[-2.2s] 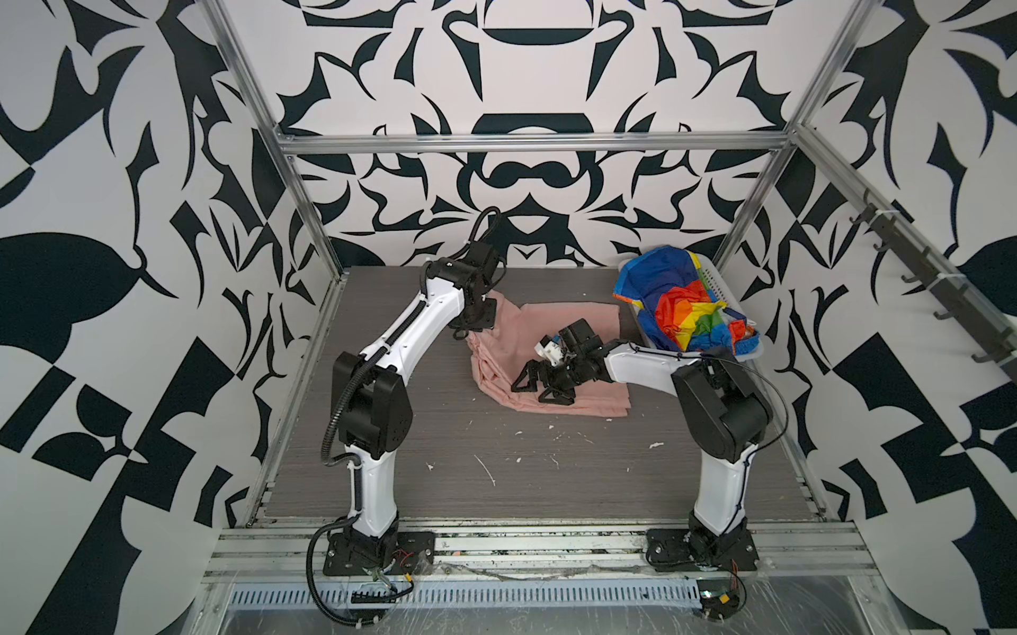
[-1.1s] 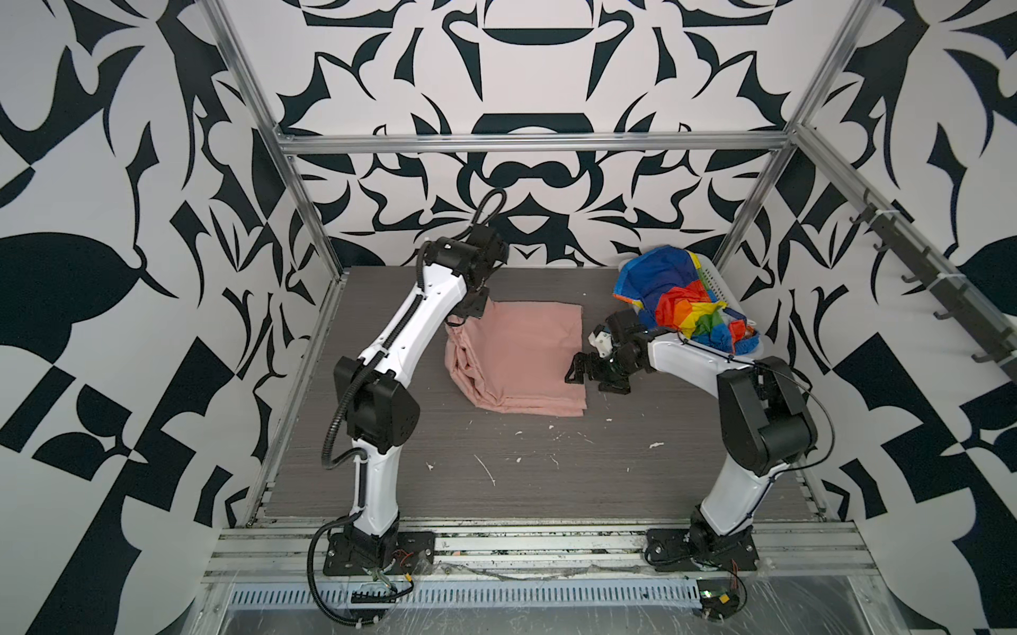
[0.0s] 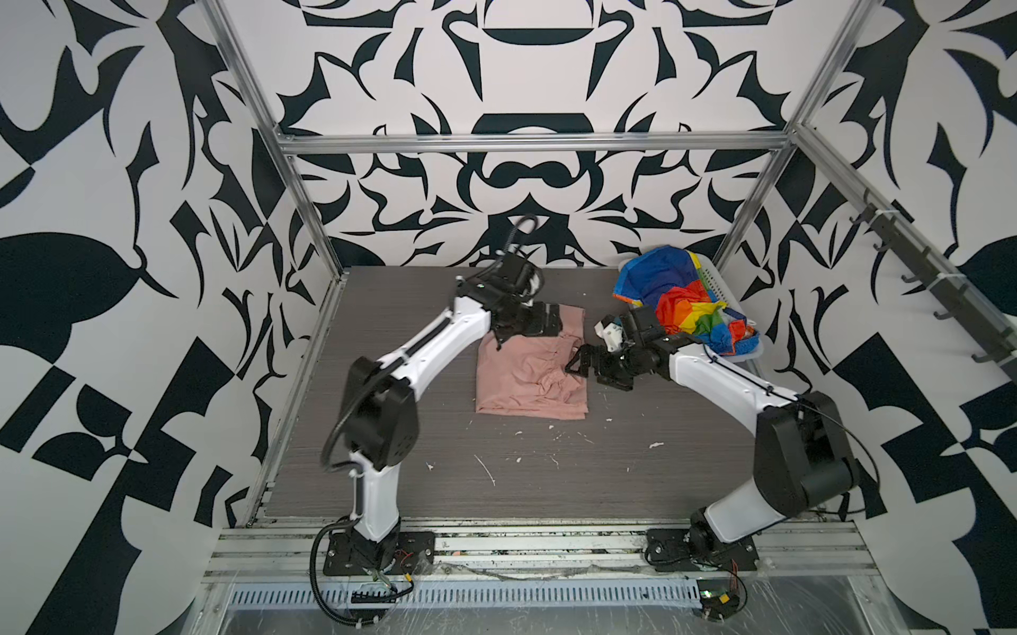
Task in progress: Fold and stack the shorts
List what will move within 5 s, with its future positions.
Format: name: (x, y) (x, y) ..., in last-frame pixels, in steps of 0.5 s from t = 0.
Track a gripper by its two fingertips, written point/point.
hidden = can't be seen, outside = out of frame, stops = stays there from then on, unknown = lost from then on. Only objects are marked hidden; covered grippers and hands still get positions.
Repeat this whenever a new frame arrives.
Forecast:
pink shorts: (532, 364) (535, 362) (537, 360) (538, 361) (539, 362) (539, 362) (539, 362) (536, 362) (468, 348) (414, 331) (396, 325)
robot's left gripper: (521, 330)/(559, 328) (509, 336)/(534, 317) (506, 331)/(527, 310) (484, 318)/(511, 301) (496, 371)/(518, 347) (476, 349)/(508, 336) (467, 370)/(497, 357) (490, 370)/(491, 369) (423, 331)/(424, 331) (355, 313)/(356, 313) (338, 311)/(339, 312)
robot's right gripper: (566, 370)/(596, 381) (532, 369)/(564, 373) (539, 375)/(569, 381) (558, 360)/(589, 366) (529, 379)/(558, 386) (549, 364)/(577, 372) (576, 363)/(606, 373) (578, 364)/(607, 374) (578, 355)/(607, 365) (574, 348)/(605, 358) (572, 343)/(603, 353)

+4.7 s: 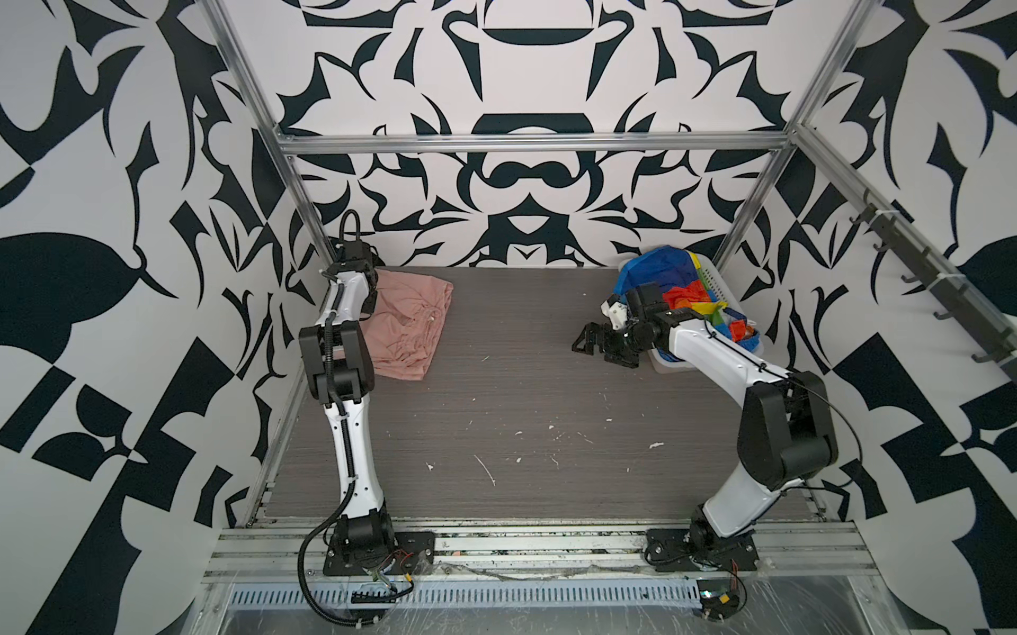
rainbow striped shorts: (682, 303) (682, 303) (682, 303) (680, 302) (675, 300) (665, 292) (600, 283) (498, 303) (494, 344) stops
robot's left gripper: (346, 309)/(347, 309) (333, 306)/(352, 309) (405, 243)/(444, 256) (561, 282)/(594, 310) (557, 302)/(593, 324) (530, 307)/(569, 317) (475, 299)/(512, 290) (438, 317)/(470, 300) (439, 332)/(471, 314) (443, 356)/(473, 337) (447, 355)/(478, 337)
robot's right gripper: (573, 348)/(603, 359) (573, 334)/(604, 344) (655, 291)/(691, 309) (679, 316)/(712, 335) (691, 327)/(693, 328) (693, 292)/(693, 293) (585, 215)/(586, 215) (577, 304)/(592, 307) (563, 366)/(585, 368) (540, 356)/(558, 359) (561, 324)/(561, 324)

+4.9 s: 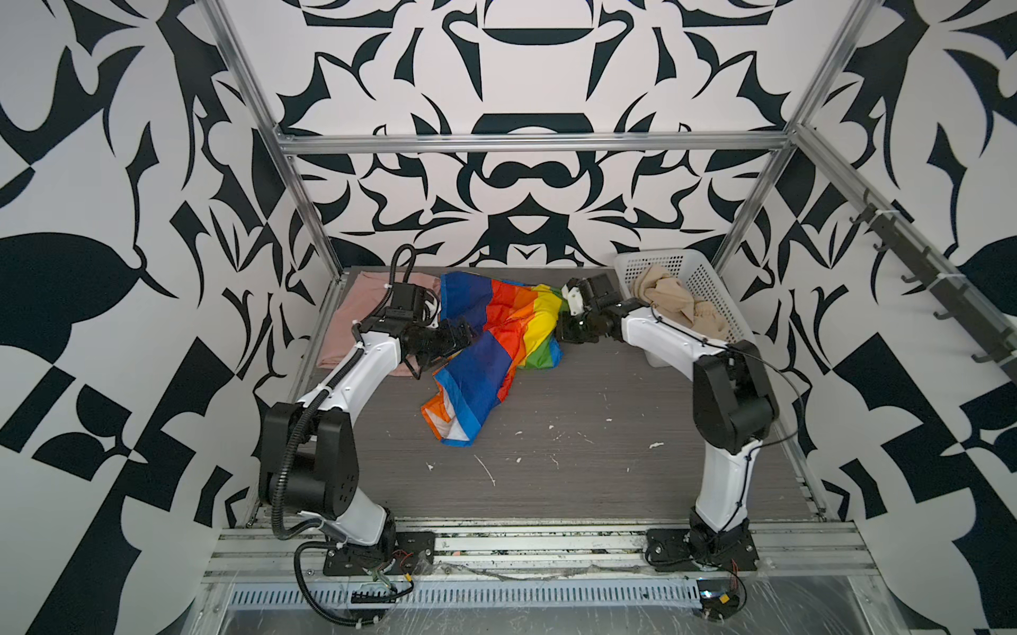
rainbow striped shorts: (491, 343) (512, 346) (512, 346) (511, 346) (510, 346) (515, 344) (523, 341) (520, 343) (518, 343) (525, 342) (538, 346)
robot's left gripper: (447, 356)/(478, 338) (453, 328)/(482, 309) (453, 357)/(484, 339) (462, 395)/(496, 382) (476, 411)/(510, 404) (491, 372)/(492, 372) (462, 332)/(465, 330) (427, 336)/(459, 319) (437, 382)/(465, 359) (441, 386)/(468, 363) (444, 391)/(470, 367)
robot's right gripper: (555, 333)/(556, 333) (614, 216)/(615, 216) (581, 360)/(602, 362) (569, 366)/(589, 370) (576, 371)/(583, 373) (607, 336)/(608, 336) (605, 312)/(611, 313) (613, 350)/(632, 355) (582, 359)/(597, 368) (586, 350)/(587, 351) (640, 342)/(642, 342)

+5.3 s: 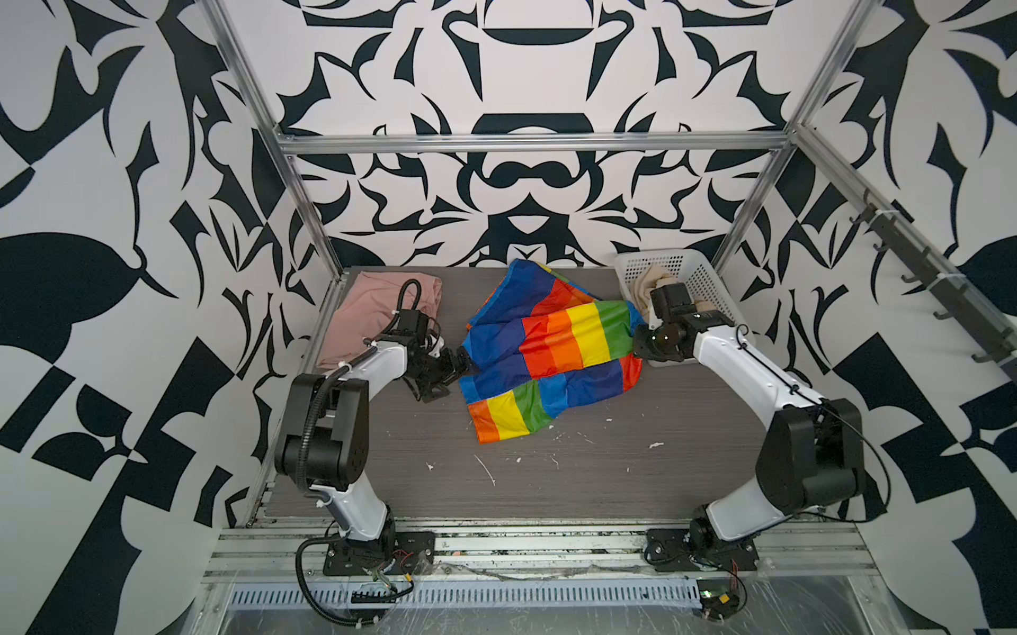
rainbow striped shorts: (545, 349) (544, 349) (545, 345) (541, 315) (541, 285) (552, 284) (549, 328) (540, 385) (530, 404) (528, 405) (526, 392)
robot's left gripper: (450, 393)/(479, 372) (458, 413)/(485, 396) (479, 409)/(480, 408) (454, 314)/(455, 313) (421, 253)/(422, 253) (355, 182)/(356, 181) (426, 270)/(427, 269) (442, 286)/(443, 285) (408, 302)/(430, 283) (506, 313)/(536, 299) (497, 373)/(525, 355)
robot's right gripper: (642, 349)/(644, 350) (637, 350)/(640, 350) (635, 351)/(638, 351) (643, 311)/(646, 312) (661, 251)/(664, 252) (755, 182)/(758, 181) (606, 296)/(608, 297) (620, 299)/(629, 305) (603, 347)/(625, 355) (592, 407)/(619, 415) (586, 377)/(611, 385)

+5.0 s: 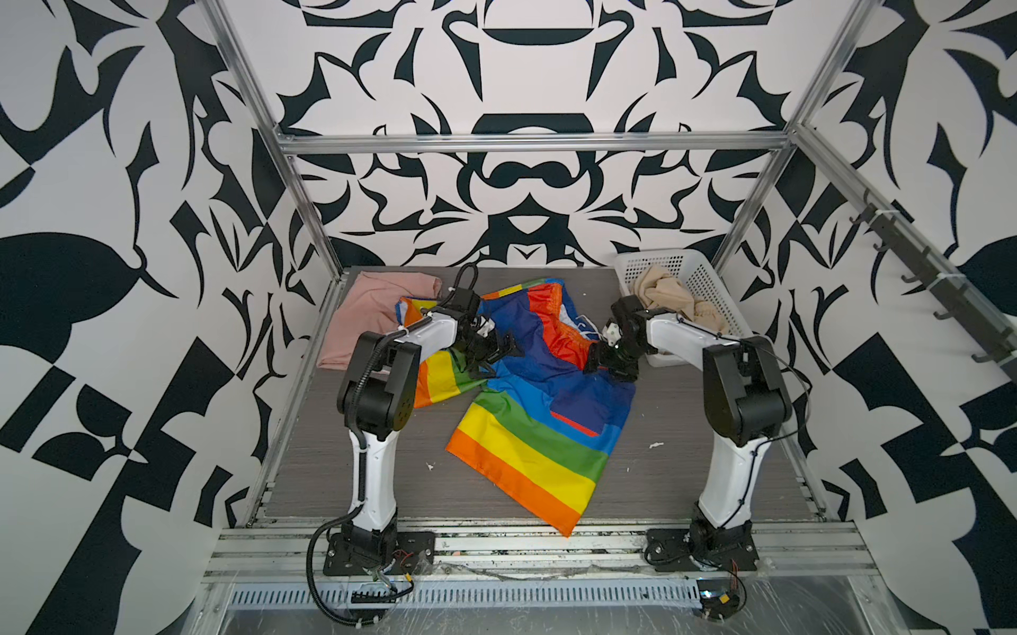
rainbow striped shorts: (526, 391) (548, 409) (556, 415) (540, 412) (544, 405) (569, 396) stops
robot's left gripper: (497, 375)/(525, 357) (562, 416)/(594, 401) (516, 332)/(544, 314) (504, 352)/(531, 333) (503, 399)/(528, 375) (502, 338)/(524, 313) (447, 342)/(474, 323) (447, 349)/(467, 341) (454, 347)/(472, 340) (466, 343)/(467, 343) (456, 330)/(458, 330)
robot's right gripper: (584, 373)/(610, 380) (569, 323)/(593, 328) (572, 328)/(598, 335) (585, 409)/(614, 416) (552, 339)/(578, 345) (562, 320)/(590, 324) (576, 375)/(604, 379) (570, 366)/(597, 371) (567, 362)/(593, 369) (566, 359)/(591, 367) (565, 332)/(590, 342)

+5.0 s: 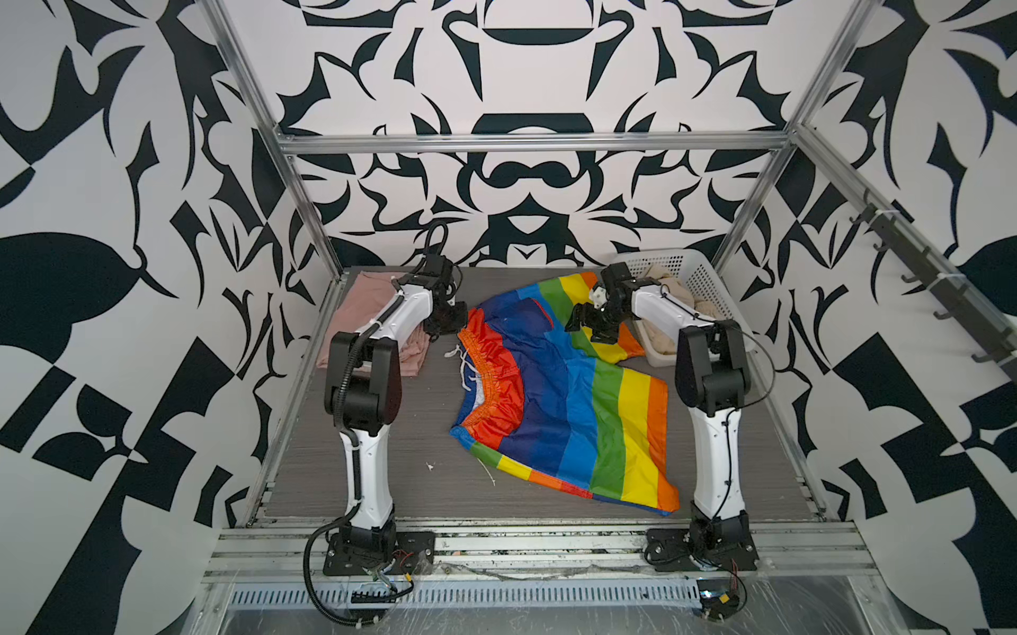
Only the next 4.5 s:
rainbow striped shorts: (567, 395) (559, 402) (547, 422) (543, 428) (543, 429) (544, 428) (541, 410) (535, 383) (531, 375) (531, 394)
robot's left gripper: (457, 330)/(459, 330) (448, 333)/(450, 333) (439, 336)/(441, 336) (439, 343)/(441, 343) (441, 344)/(442, 344) (442, 345)/(444, 345) (442, 335)/(444, 335) (447, 284)/(448, 284) (430, 317)/(431, 317) (432, 380)/(433, 379)
robot's right gripper: (565, 330)/(590, 340) (576, 361)/(602, 369) (581, 316)/(614, 324) (573, 313)/(604, 315) (579, 309)/(606, 311) (585, 305)/(595, 307) (591, 279)/(592, 279) (621, 216)/(622, 216) (612, 366)/(613, 366) (612, 413)/(612, 413)

